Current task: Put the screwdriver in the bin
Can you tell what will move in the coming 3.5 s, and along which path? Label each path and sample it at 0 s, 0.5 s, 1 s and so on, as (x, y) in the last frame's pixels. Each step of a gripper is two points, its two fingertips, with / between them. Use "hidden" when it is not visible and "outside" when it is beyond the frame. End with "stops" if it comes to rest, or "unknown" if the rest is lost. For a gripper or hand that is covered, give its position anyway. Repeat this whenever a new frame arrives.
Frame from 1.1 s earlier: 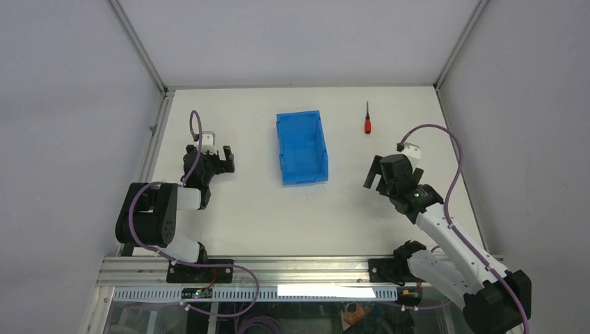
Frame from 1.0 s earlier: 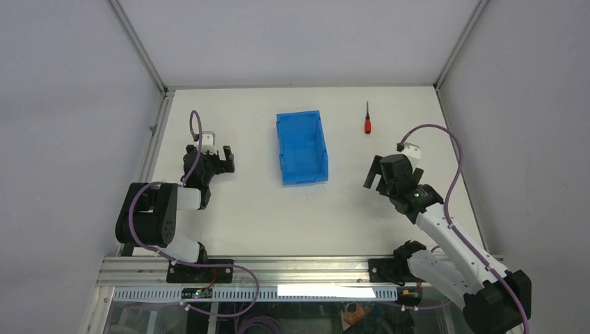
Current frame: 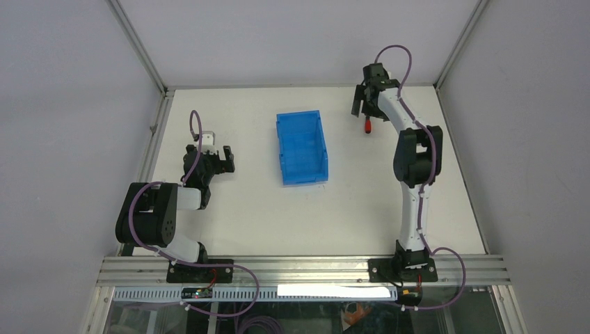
red-handled screwdriver: (368, 119) (368, 119) (348, 107) (313, 95) (298, 133) (299, 154) stops
robot's right gripper: (360, 116)/(384, 119) (366, 125)/(368, 125) (378, 103)/(380, 104) (314, 104)/(317, 103) (301, 144)/(304, 143) (299, 163)/(305, 161) (288, 136)/(314, 129) (369, 109)/(398, 113)

